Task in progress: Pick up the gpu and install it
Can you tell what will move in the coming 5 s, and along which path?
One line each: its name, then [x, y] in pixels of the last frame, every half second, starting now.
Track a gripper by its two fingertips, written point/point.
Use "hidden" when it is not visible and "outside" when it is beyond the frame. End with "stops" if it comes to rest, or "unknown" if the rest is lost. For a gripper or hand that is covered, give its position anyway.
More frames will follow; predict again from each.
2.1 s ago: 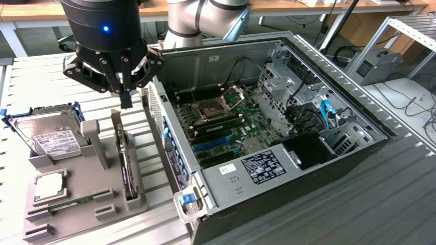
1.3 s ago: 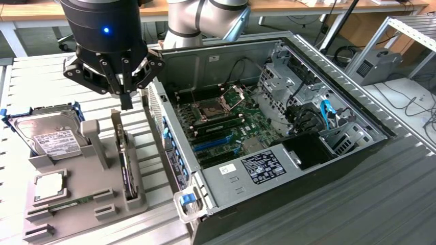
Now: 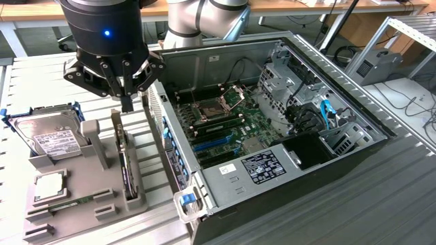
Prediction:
gripper: [129, 108]/[129, 108] [129, 109]/[129, 109] [130, 110]/[129, 110] [130, 111]/[129, 111] [130, 112]/[130, 112] [131, 116]/[131, 116] [134, 124]/[133, 124] [136, 131]/[135, 131] stops

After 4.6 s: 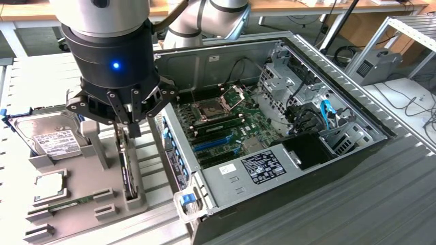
gripper: [136, 133]/[136, 133] [137, 134]/[136, 134] [137, 135]/[136, 135] [137, 136]/[137, 136] [138, 137]/[137, 137] [138, 138]/[138, 138] [138, 139]/[138, 139] stops

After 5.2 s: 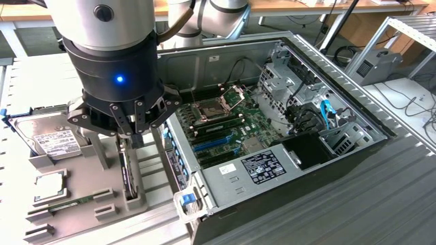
gripper: [139, 143]/[139, 143] [140, 144]/[139, 144] [140, 145]/[139, 145] [140, 146]/[140, 146] [140, 147]/[140, 147] [141, 147]/[140, 147] [141, 147]/[140, 147] [147, 145]/[133, 148] [152, 144]/[129, 149] stops

